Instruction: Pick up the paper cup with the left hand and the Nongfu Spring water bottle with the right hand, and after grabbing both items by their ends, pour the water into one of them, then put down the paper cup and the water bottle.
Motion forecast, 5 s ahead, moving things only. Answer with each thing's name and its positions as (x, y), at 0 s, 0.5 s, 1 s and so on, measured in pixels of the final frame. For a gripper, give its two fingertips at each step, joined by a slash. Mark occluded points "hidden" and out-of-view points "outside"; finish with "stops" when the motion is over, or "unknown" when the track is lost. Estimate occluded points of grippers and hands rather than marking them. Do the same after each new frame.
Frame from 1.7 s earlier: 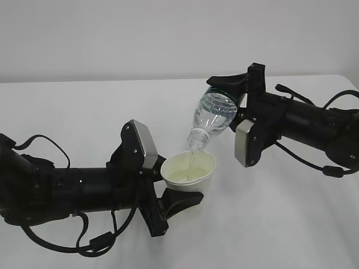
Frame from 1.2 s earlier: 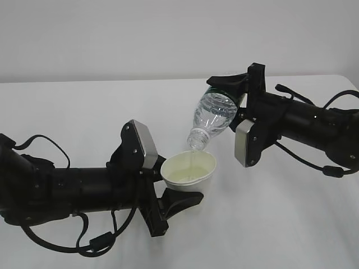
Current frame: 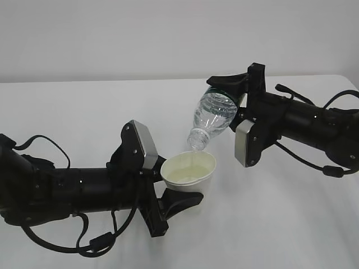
clear water bottle with green label: (218, 108) (218, 108) (218, 108) (218, 108) (218, 107) (218, 106) (220, 103) (221, 99) (222, 94) (224, 90) (226, 85)
robot's right gripper: (211, 102)/(211, 81) (211, 102)/(211, 80) (211, 102)/(211, 80) (211, 102)/(211, 80) (211, 102)/(211, 80) (211, 101)/(212, 79) (211, 100)/(213, 77) (211, 99)/(216, 75) (213, 96)/(219, 72) (214, 94)/(222, 70) (214, 93)/(224, 69)

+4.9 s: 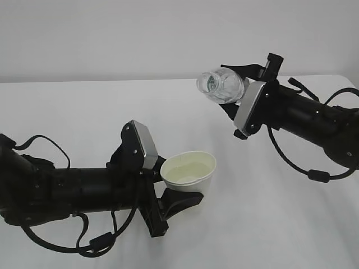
white paper cup: (188, 178) (188, 178) (188, 178) (188, 178) (188, 178) (188, 178) (188, 178) (188, 178) (188, 178) (187, 176) (185, 167)
clear water bottle with green label: (225, 86) (228, 82) (231, 77) (234, 72) (237, 68) (242, 63) (251, 57) (265, 54) (282, 55) (288, 59) (288, 62)
robot's left gripper: (183, 169)/(194, 188) (183, 169)/(194, 188) (183, 169)/(194, 188) (183, 169)/(194, 188) (183, 169)/(194, 188) (183, 169)/(194, 188) (183, 169)/(194, 188) (183, 169)/(194, 188) (183, 169)/(194, 188) (183, 168)/(194, 187) (180, 161)/(192, 178)
robot's right gripper: (214, 93)/(224, 69) (213, 92)/(225, 69) (215, 89)/(229, 67) (217, 86)/(232, 66) (218, 84)/(234, 66) (220, 80)/(238, 65) (230, 72)/(249, 60) (246, 69)/(267, 60) (261, 66)/(284, 59) (268, 72)/(290, 67) (267, 75)/(290, 70)

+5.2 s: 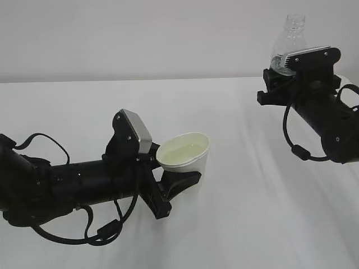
white paper cup: (184, 160) (179, 151) (167, 142) (152, 133) (137, 126) (121, 120) (107, 115) (89, 110) (71, 106) (53, 103) (43, 102)
robot's left gripper: (178, 153)/(191, 168) (172, 145)/(186, 159) (160, 137)/(174, 149) (145, 130)/(159, 140) (130, 124)/(145, 133) (112, 119)/(128, 126) (98, 115)/(114, 122) (82, 112)/(99, 117) (60, 110)/(78, 113) (41, 109)/(59, 111) (31, 108)/(50, 109)

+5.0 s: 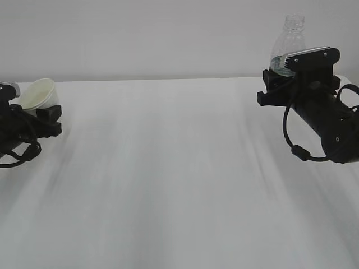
white paper cup: (43, 101) (41, 106) (41, 114) (42, 116) (43, 119) (44, 121) (46, 123) (47, 127) stops
robot's left gripper: (32, 108)/(51, 109) (30, 113)/(49, 114) (31, 120)/(50, 121) (35, 130)/(53, 131) (34, 126)/(53, 126) (35, 126)/(53, 127) (35, 128)/(55, 128) (31, 129)/(57, 130) (31, 132)/(58, 133) (28, 136)/(55, 137) (22, 146)/(50, 147)

